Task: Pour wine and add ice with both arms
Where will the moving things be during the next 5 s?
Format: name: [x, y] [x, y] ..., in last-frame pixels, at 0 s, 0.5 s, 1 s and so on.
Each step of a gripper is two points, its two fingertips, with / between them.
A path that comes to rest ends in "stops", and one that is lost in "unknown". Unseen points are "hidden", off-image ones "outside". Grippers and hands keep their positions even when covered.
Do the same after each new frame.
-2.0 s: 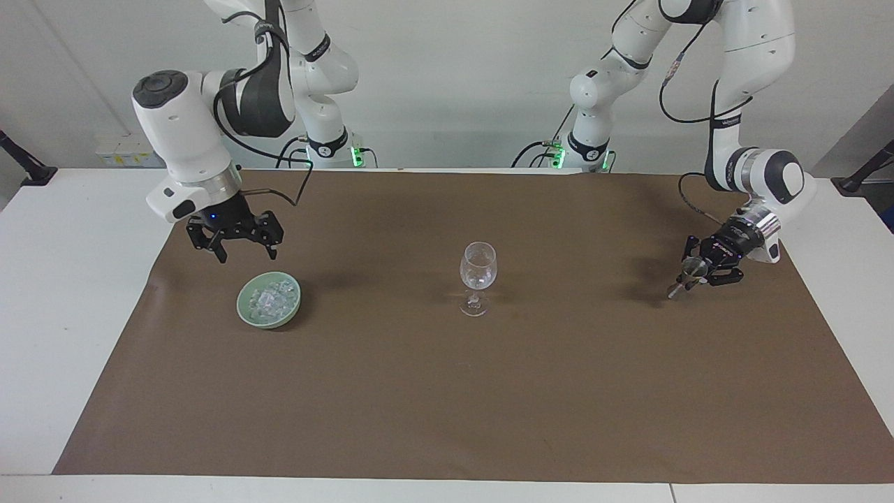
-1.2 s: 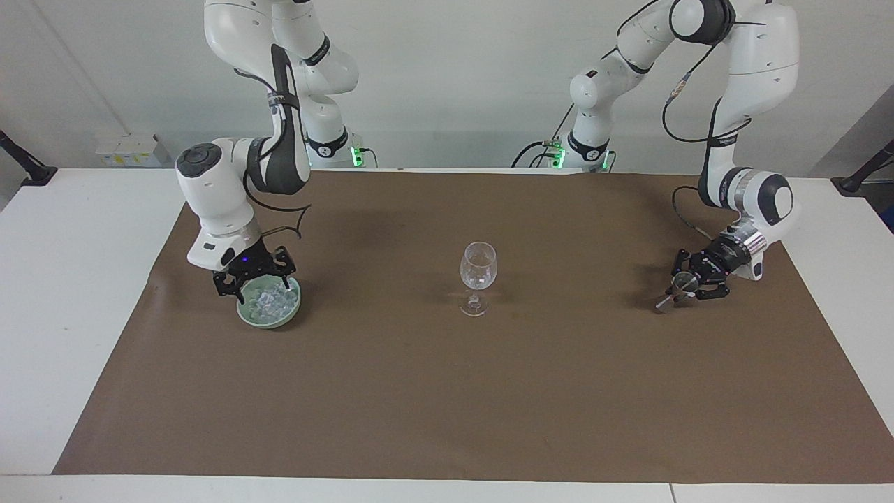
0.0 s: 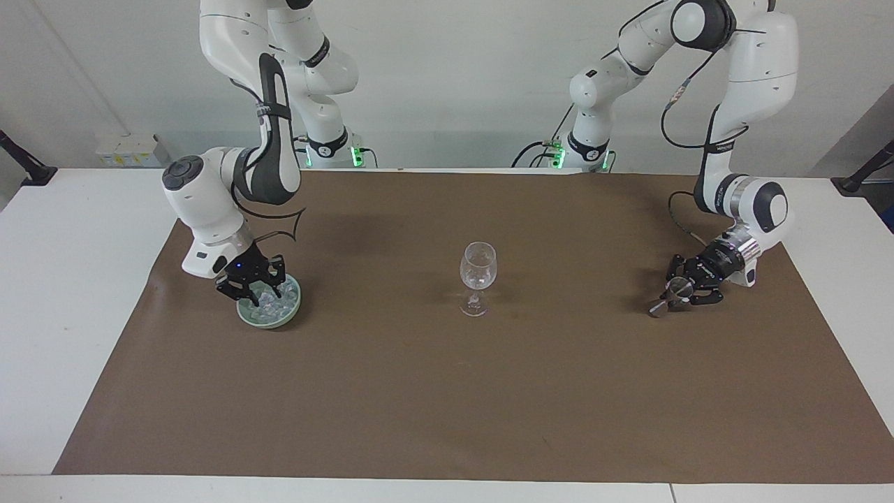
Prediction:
clear ice cube: [265, 299] [265, 299] [264, 298] [279, 281] [339, 266] [405, 249] [436, 246] [463, 250] [474, 251] [478, 254] [478, 275]
robot's left gripper: [672, 306]/[664, 299] [670, 306]/[663, 299] [669, 307]/[662, 300] [668, 308]/[661, 301] [669, 309]/[660, 301] [680, 315]/[655, 291] [685, 316]/[655, 286] [688, 312]/[657, 282] [692, 309]/[661, 278] [698, 304]/[667, 272] [718, 297]/[682, 264]
robot's right gripper: [257, 304]/[279, 296] [263, 303]/[272, 299] [260, 300]/[269, 297] [275, 282]/[285, 280] [335, 266]/[344, 266] [401, 249]/[411, 249] [448, 247]/[457, 246] [468, 252]/[478, 252] [472, 253]/[481, 253] [476, 253]/[487, 252] [465, 250]/[497, 249]

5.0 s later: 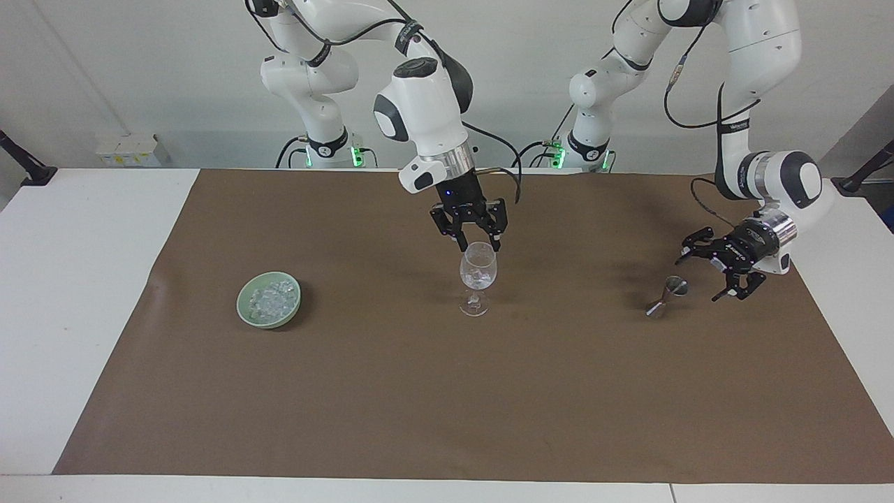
robot's left gripper: [716, 297]/[681, 265] [731, 290]/[691, 257] [735, 281]/[696, 251] [740, 274]/[709, 247] [727, 267]/[722, 249] [717, 250]/[737, 239] [697, 240]/[733, 231] [693, 238]/[732, 230] [695, 232]/[735, 225] [688, 229]/[732, 226] [685, 229]/[729, 227]
robot's right gripper: [466, 250]/[496, 250] [443, 256]/[486, 256] [372, 266]/[417, 270] [306, 244]/[352, 252] [250, 223]/[298, 231] [217, 199]/[265, 206] [186, 178]/[236, 184] stops

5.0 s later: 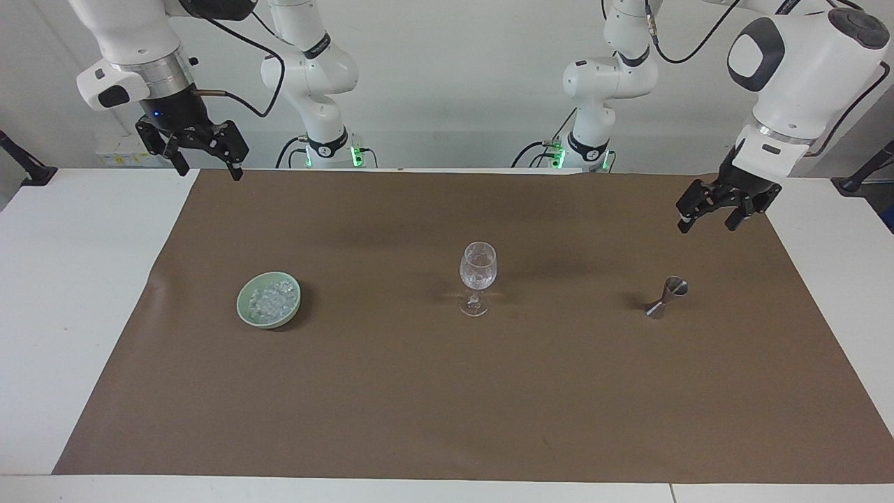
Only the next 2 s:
robot's left gripper: [685, 229]/[729, 227] [686, 224]/[730, 223] [681, 213]/[725, 213] stops

